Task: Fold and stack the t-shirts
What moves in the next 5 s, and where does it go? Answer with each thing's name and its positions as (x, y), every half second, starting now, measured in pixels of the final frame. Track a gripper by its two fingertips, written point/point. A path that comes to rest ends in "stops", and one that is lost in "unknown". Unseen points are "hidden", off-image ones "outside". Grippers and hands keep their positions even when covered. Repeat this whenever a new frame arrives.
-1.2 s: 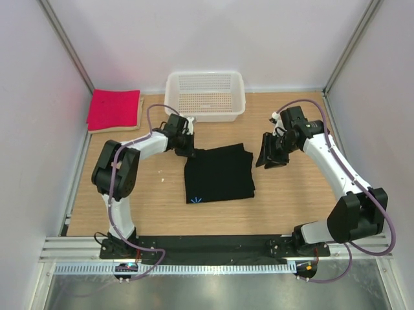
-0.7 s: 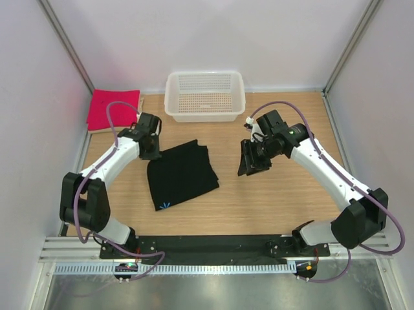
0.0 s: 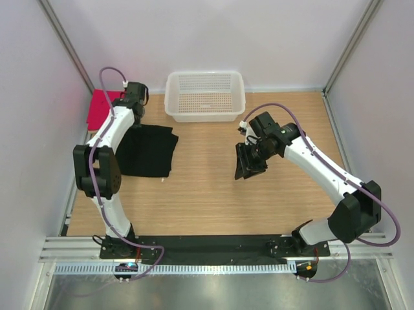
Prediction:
black t-shirt with blue logo: (144, 150) (132, 129) (122, 116) (120, 110) (117, 104) (114, 102) (112, 104) (111, 105) (110, 106) stops
robot's left gripper: (126, 128)/(126, 128) (118, 103)/(118, 103) (110, 89)/(111, 89) (108, 83)/(108, 83) (106, 80)/(106, 80) (102, 75)/(102, 75) (106, 78)/(106, 78) (103, 83)/(103, 83) (101, 85)/(101, 85) (85, 82)/(97, 80) (122, 92)/(134, 90)
robot's right gripper: (235, 177)/(243, 177) (236, 180)/(244, 179) (237, 181)/(245, 180) (237, 180)/(245, 180) (237, 180)/(245, 180) (236, 180)/(244, 180) (237, 181)/(245, 181) (239, 185)/(247, 185) (239, 187)/(247, 187) (240, 187)/(248, 187) (241, 183)/(249, 184)

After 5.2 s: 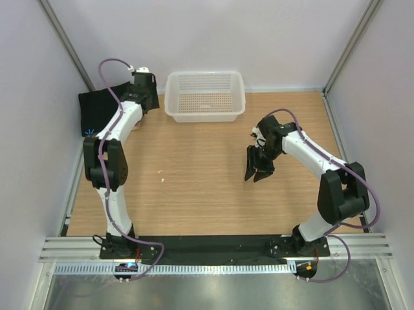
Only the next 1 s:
robot's left gripper: (140, 107)/(153, 104) (187, 171)/(202, 171) (181, 199)/(188, 197)
robot's right gripper: (246, 179)/(254, 180) (247, 183)/(254, 188) (249, 183)/(253, 192)

